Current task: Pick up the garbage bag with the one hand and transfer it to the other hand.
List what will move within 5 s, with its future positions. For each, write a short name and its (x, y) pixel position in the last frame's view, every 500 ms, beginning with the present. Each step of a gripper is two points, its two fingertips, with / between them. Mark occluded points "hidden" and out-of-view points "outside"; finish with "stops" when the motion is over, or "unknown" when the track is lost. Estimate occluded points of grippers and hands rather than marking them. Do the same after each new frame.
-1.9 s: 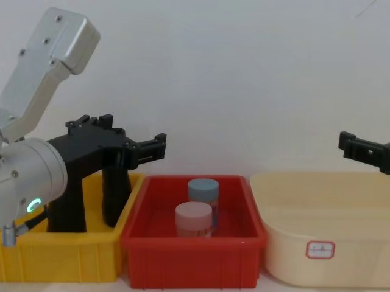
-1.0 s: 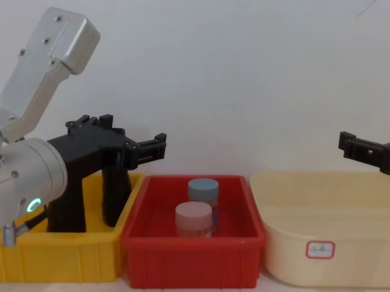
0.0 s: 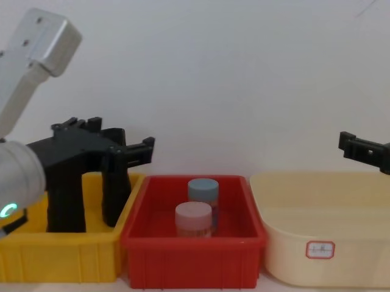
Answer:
black garbage bag roll: (65, 200) (65, 200) (65, 200) (65, 200) (65, 200) (65, 200) (68, 199) (76, 182) (93, 142) (124, 96) (160, 73)
robot's left gripper: (100, 122)/(150, 144) (50, 139)/(98, 160) (27, 147)/(73, 167) (17, 155)/(63, 172) (31, 165)/(75, 180) (53, 166)/(95, 180) (68, 167)/(98, 177) (77, 167)/(95, 173) (98, 121)/(112, 126) (133, 47)/(147, 52) (173, 37)/(187, 41)
robot's right gripper: (340, 137)/outside (340, 137)/outside (340, 137)/outside (340, 137)/outside (340, 137)/outside (340, 137)/outside (340, 137)/outside (340, 137)/outside (340, 137)/outside (329, 133)/(382, 125) (302, 131)/(348, 121)

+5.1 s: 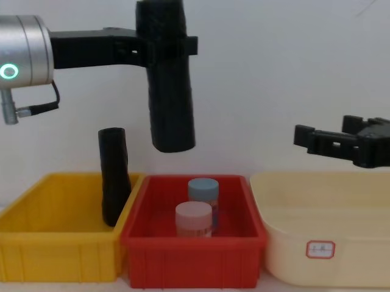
black garbage bag roll: (167, 75) (203, 83) (230, 75) (240, 70) (250, 66) (263, 69) (269, 72) (270, 72) (270, 72) (285, 64) (329, 64)
robot's left gripper: (180, 40)/(195, 44) (218, 47)/(233, 51) (246, 39)/(262, 42) (256, 34)/(272, 36) (268, 30)/(285, 32) (284, 34)/(302, 35) (290, 37)/(308, 37) (292, 37)/(310, 37) (289, 38)/(316, 38) (268, 38)/(313, 38) (219, 36)/(258, 33)
robot's right gripper: (296, 131)/(342, 119) (265, 127)/(304, 112) (239, 122)/(271, 102) (247, 128)/(279, 106) (250, 130)/(283, 109) (239, 118)/(274, 99) (227, 109)/(261, 92) (229, 101)/(249, 92) (230, 99)/(248, 91) (244, 90)/(262, 83) (289, 86)/(309, 80)

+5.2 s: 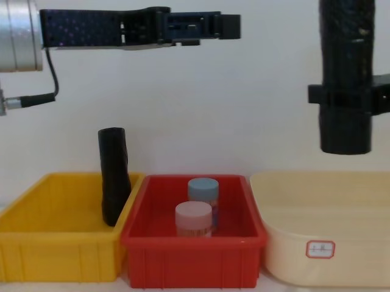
black garbage bag roll: (346, 64) (361, 81) (375, 103) (366, 205) (358, 221) stops
robot's left gripper: (201, 34)/(239, 28) (165, 43)/(206, 40) (140, 70)/(184, 73) (126, 98)/(172, 105) (122, 106)/(169, 114) (121, 108)/(168, 116) stops
robot's right gripper: (309, 90)/(329, 83) (329, 102)/(349, 94) (346, 116)/(366, 108) (354, 128)/(386, 114) (352, 131)/(389, 114) (316, 135)/(350, 116) (261, 154)/(292, 135) (227, 172)/(257, 153) (201, 189)/(232, 170) (181, 202)/(212, 182) (171, 211)/(201, 191)

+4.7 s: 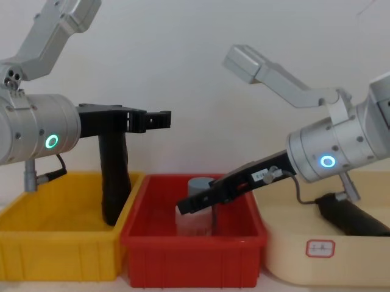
toothpick jar with pink lid: (194, 232) (194, 232) (191, 232) (191, 232) (191, 232) (193, 230) (208, 205) (245, 145) (294, 104) (347, 123) (376, 159)
robot's right gripper: (177, 206)/(207, 186) (169, 214)/(199, 194) (164, 219)/(194, 198) (167, 223)/(195, 202) (168, 225)/(195, 205) (172, 222)/(191, 208) (186, 196)/(206, 184) (227, 129)/(248, 121) (278, 89)/(302, 81) (327, 107)/(352, 98) (357, 142)/(383, 130)

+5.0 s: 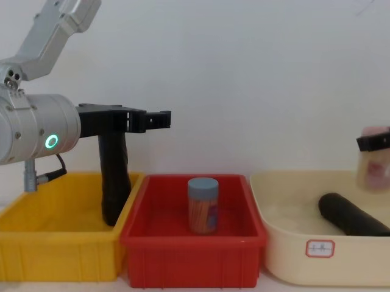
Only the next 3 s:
toothpick jar with pink lid: (376, 159) (330, 226) (321, 240) stops
robot's left gripper: (120, 109)/(167, 117) (120, 109)/(167, 117) (126, 110)/(172, 117) (157, 115)/(202, 119) (172, 118)/(217, 121) (177, 118)/(222, 121) (178, 119)/(223, 121)
robot's right gripper: (357, 142)/(383, 130) (362, 157)/outside (363, 148)/outside (354, 113)/outside (335, 101)/(383, 96) (327, 102)/(376, 100) (325, 102)/(374, 101)

